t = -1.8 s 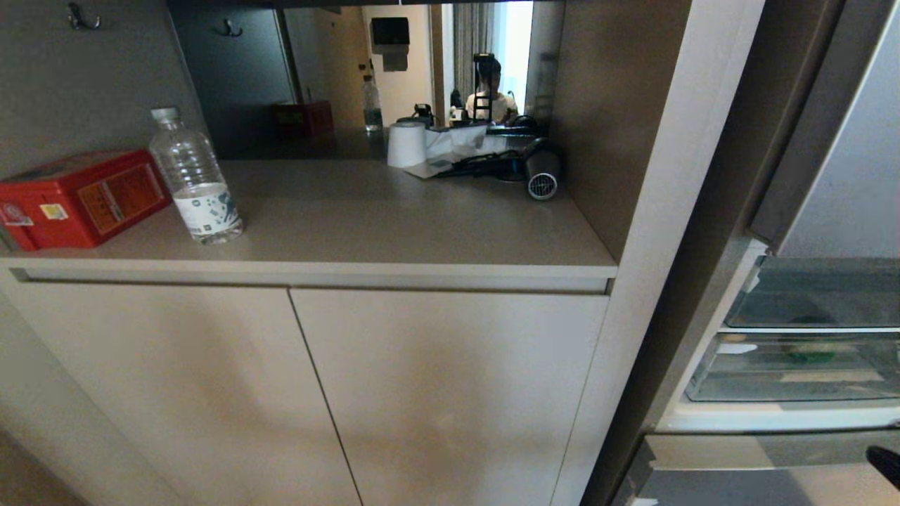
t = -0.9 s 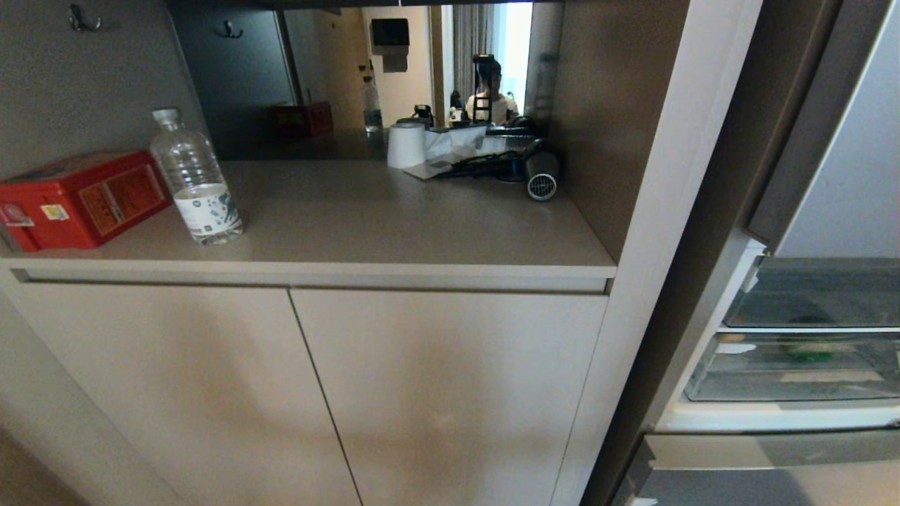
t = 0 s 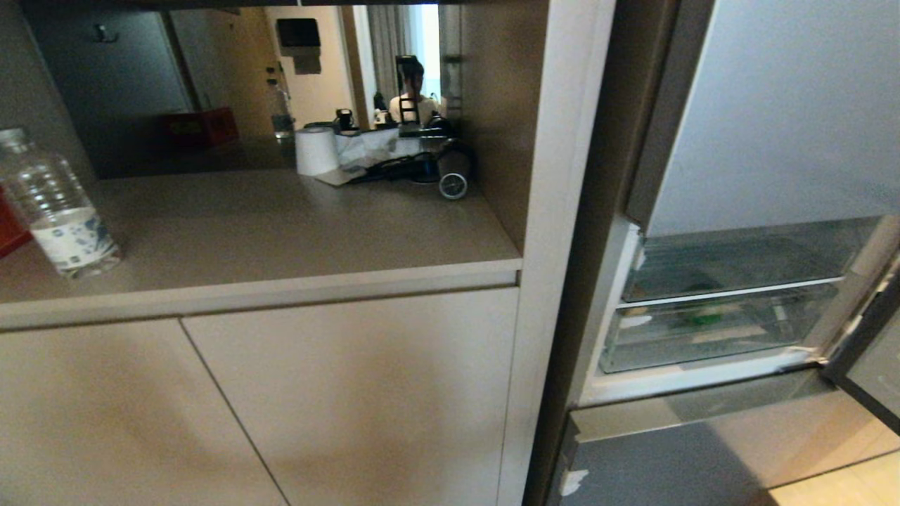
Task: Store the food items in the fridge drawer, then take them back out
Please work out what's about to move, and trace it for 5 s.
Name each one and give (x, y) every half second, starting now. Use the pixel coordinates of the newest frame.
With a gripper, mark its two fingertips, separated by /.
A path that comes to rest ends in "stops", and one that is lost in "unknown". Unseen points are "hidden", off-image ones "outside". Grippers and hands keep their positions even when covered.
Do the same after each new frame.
silver middle fridge door: (877, 357) (810, 305) (731, 281) (716, 278) stops
clear plastic fridge drawer: (716, 327) (574, 299) (456, 294) (436, 297) stops

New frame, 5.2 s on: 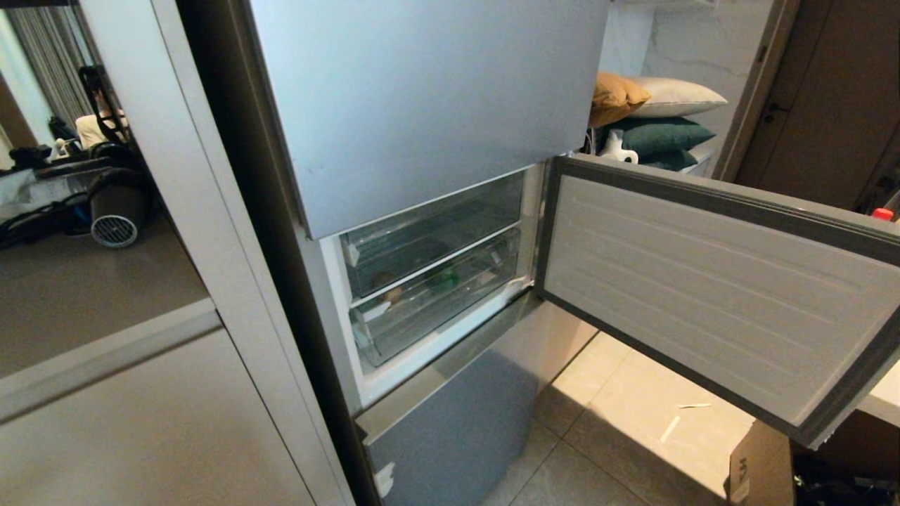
silver middle fridge door: (716, 284) (714, 305) (698, 326) (625, 340) (555, 342) (557, 342) (596, 342) (608, 342) (517, 332) (448, 299) (442, 285)
robot's right gripper: outside outside outside outside (872, 467)/(873, 467) (792, 413)/(793, 413) (705, 341)/(706, 341) (648, 318)/(649, 318) (545, 274)/(546, 274) (506, 276)/(507, 276) (580, 309)/(581, 309)

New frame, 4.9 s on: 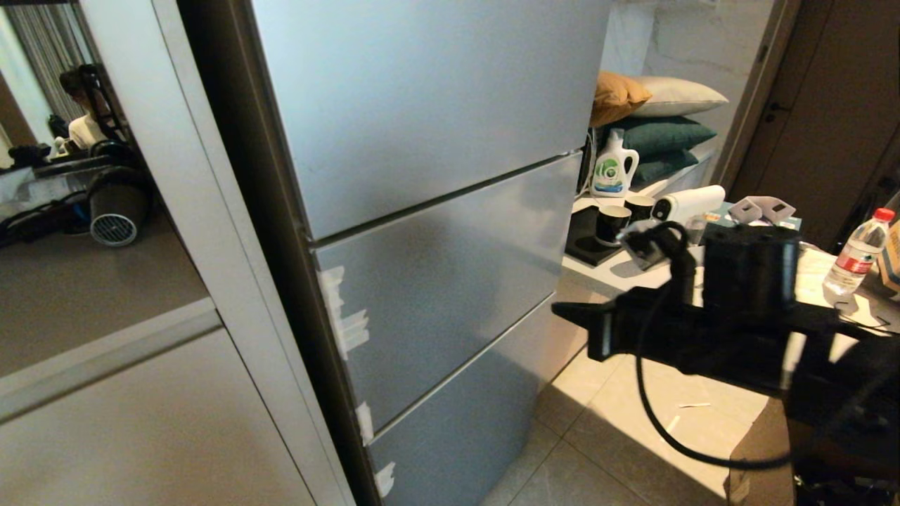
silver middle fridge door: (442, 285) (442, 285) (442, 285) (442, 285) (442, 283) (441, 277) (439, 257) (434, 226) (432, 215) stops
robot's left gripper: outside outside outside outside outside outside outside outside outside (159, 388)/(161, 390) (259, 225)/(262, 225)
robot's right gripper: (558, 303)/(559, 302) (811, 341)/(813, 341) outside outside outside stops

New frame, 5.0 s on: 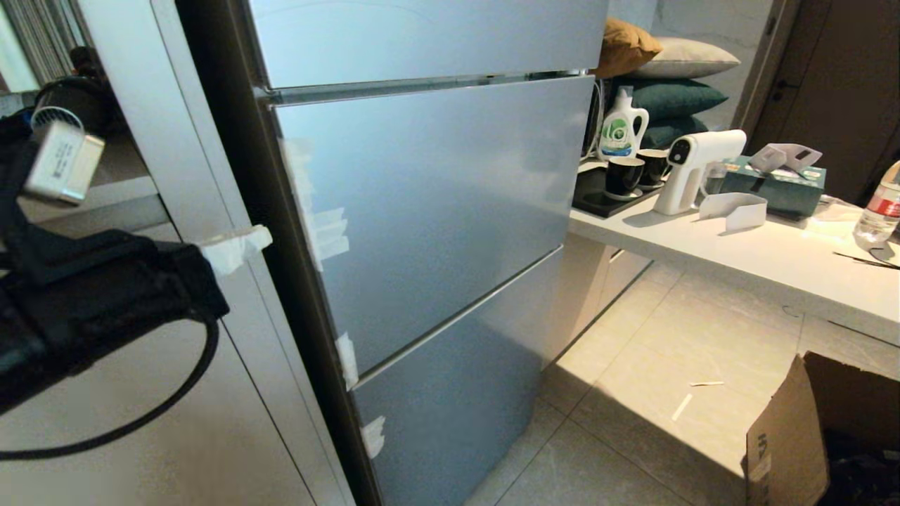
silver middle fridge door: (432, 215) (432, 215) (432, 215) (436, 216) (454, 231) (468, 240) (485, 248) (568, 258) (714, 250) (725, 229) (728, 212)
robot's left gripper: (259, 225)/(262, 225) (270, 210)/(273, 210) (284, 198)/(287, 198) (314, 207)/(317, 207) (358, 239)/(360, 239) (424, 281)/(427, 283) (384, 215)/(387, 215) (364, 199)/(367, 199) (323, 214)/(326, 214) outside outside

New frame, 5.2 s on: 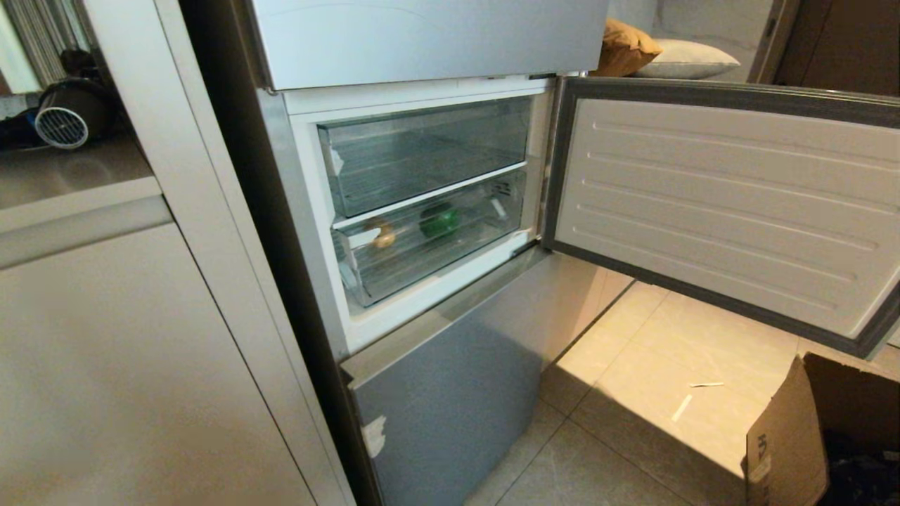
silver middle fridge door: (728, 207) (728, 209) (728, 209) (732, 210) (777, 212) (830, 219) (852, 225) stops
clear plastic fridge drawer: (429, 236) (429, 236) (429, 236) (433, 236) (509, 234) (610, 239) (658, 245) stops
robot's right gripper: outside outside outside outside outside outside outside (850, 420)/(856, 415) (680, 337)/(706, 319) (602, 309)/(644, 286) (587, 294)/(636, 275)

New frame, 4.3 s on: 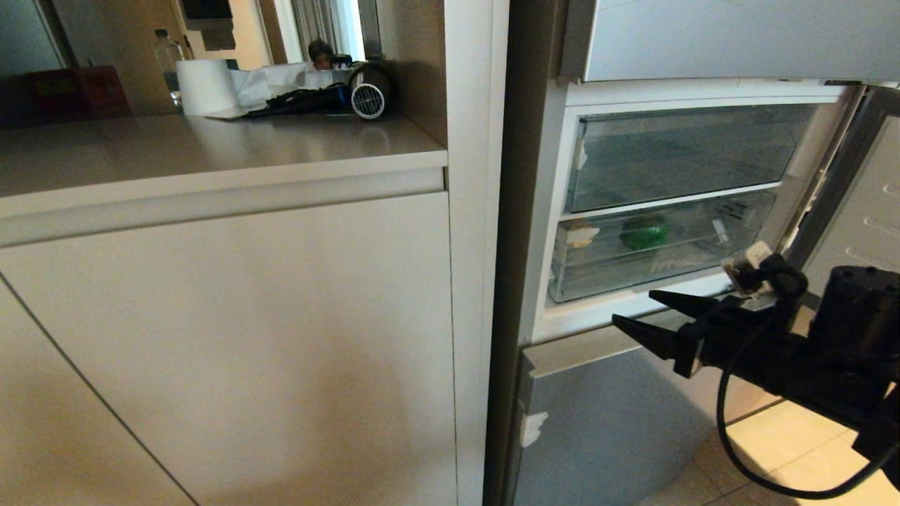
robot's right gripper: (618, 316)/(654, 292) (591, 297)/(640, 276) (581, 284)/(631, 267) (572, 277)/(624, 262) (564, 267)/(617, 254) (566, 262)/(622, 252) (567, 259)/(624, 250) (557, 258)/(614, 249) (554, 256)/(611, 247) (558, 256)/(605, 249) (572, 248)/(574, 248)

